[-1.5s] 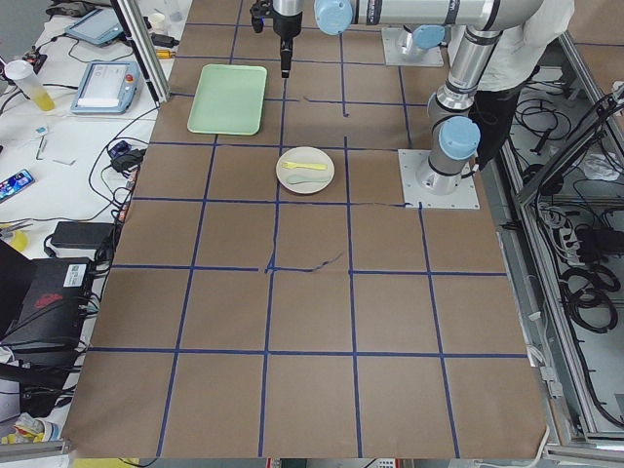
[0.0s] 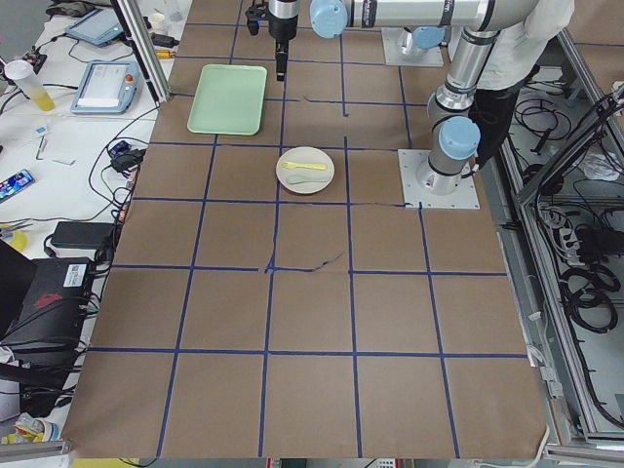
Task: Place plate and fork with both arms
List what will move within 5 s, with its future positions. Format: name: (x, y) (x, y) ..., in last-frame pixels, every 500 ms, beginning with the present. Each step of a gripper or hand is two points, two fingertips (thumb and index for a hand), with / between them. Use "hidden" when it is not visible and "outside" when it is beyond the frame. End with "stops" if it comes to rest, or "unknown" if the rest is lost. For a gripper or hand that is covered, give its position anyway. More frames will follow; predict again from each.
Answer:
round white plate: (305, 170) (305, 170) (305, 170) (305, 170) (305, 170) (305, 170) (303, 169) (300, 166) (289, 158) (274, 145) (253, 130)
robot's left gripper: (280, 81)/(281, 62) (281, 86)/(282, 67) (288, 141)/(290, 120) (299, 193)/(301, 172) (304, 205)/(304, 188) (305, 199)/(305, 193) (303, 195)/(303, 193) (297, 190)/(297, 188) (286, 181)/(286, 180) (275, 171)/(275, 170) (253, 150)/(253, 149)

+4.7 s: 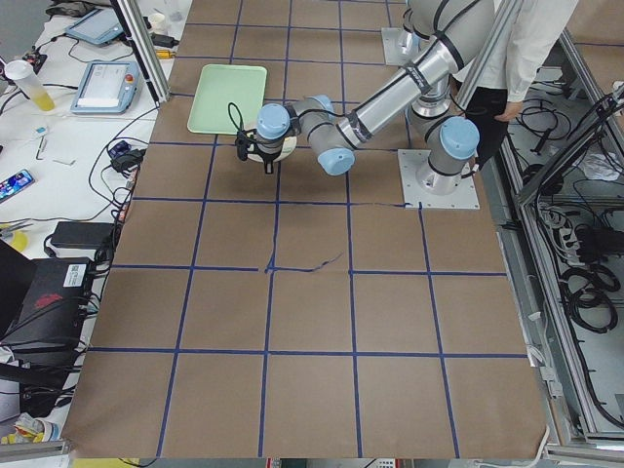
round white plate: (269, 141) (245, 124) (230, 111) (228, 104) (227, 97) stops
hand of person in white shirt: (494, 117)/(500, 121) (505, 115)/(510, 120) (512, 114)/(516, 119) outside outside outside outside outside outside outside outside
robot's left gripper: (268, 164)/(268, 163) (246, 144)/(246, 143) (230, 127)/(230, 126) (229, 115)/(229, 114) (228, 112)/(228, 111) (226, 113)/(226, 112) (226, 115)/(225, 102) (228, 113)/(229, 91) (266, 107)/(266, 88) (274, 79)/(274, 59) (279, 78)/(279, 57)

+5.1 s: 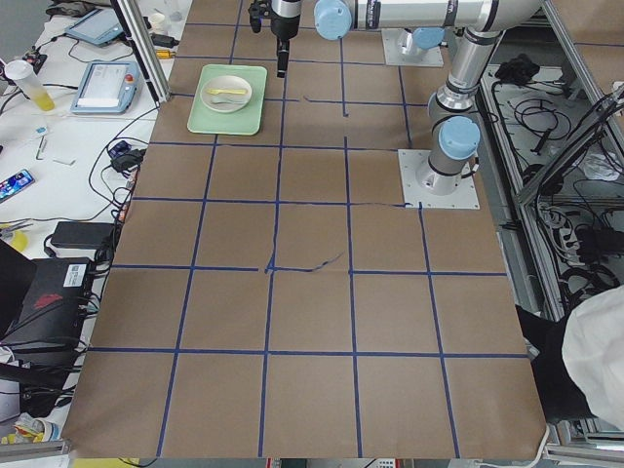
robot's right gripper: outside (274, 9)/outside (263, 45)/(265, 31) (261, 59)/(261, 46) (249, 74)/(248, 60) (243, 85)/(241, 72) (239, 93)/(238, 82) (239, 96)/(238, 87) (239, 97)/(238, 89) (239, 95)/(239, 91) (237, 91)/(237, 87)

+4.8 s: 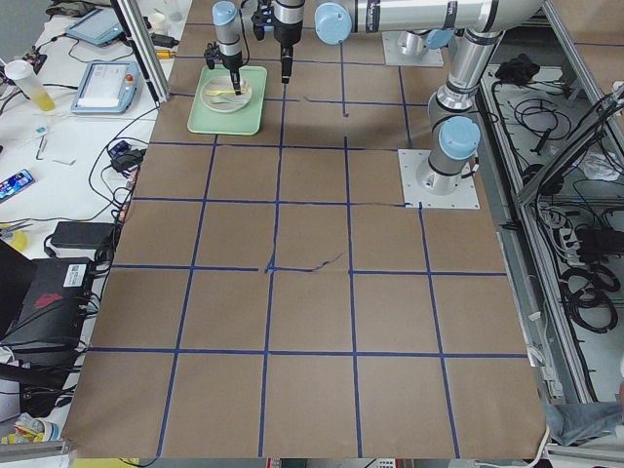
yellow plastic fork: (226, 92) (228, 78) (230, 66) (231, 68) stops
hand of person in black shirt: outside outside (573, 244)/(580, 227) (556, 227)/(562, 219) (539, 210)/(543, 212) (523, 191)/(528, 200) (511, 170)/(516, 179) (499, 150)/(504, 159) (487, 136)/(492, 144) (476, 122)/(479, 130) (480, 99)/(483, 106)
robot's right gripper: (239, 95)/(238, 91) (238, 79)/(238, 75) (244, 64)/(244, 60) (242, 71)/(243, 68) (243, 74)/(244, 70) (244, 59)/(245, 46) (273, 7)/outside outside outside stops

